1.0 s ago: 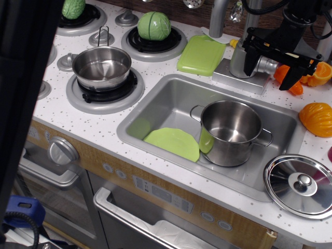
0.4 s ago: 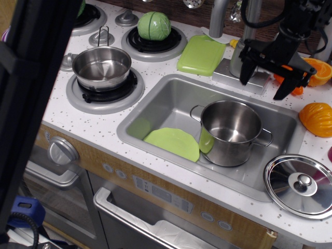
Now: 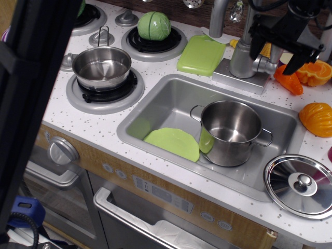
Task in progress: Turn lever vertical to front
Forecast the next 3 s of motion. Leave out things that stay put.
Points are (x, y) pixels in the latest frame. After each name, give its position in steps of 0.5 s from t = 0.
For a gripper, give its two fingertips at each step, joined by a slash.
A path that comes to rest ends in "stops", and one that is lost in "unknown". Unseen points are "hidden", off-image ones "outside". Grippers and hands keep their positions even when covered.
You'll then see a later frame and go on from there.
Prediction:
gray faucet lever: (274, 56) (274, 56) (274, 56) (271, 64) (268, 74) (268, 77) (268, 78)
black robot gripper: (253, 59)/(285, 74) (261, 51)/(288, 64) (264, 51)/(282, 59) (258, 69)/(277, 76) (253, 88)/(271, 93) (252, 92)/(276, 99) (250, 95)/(285, 106)

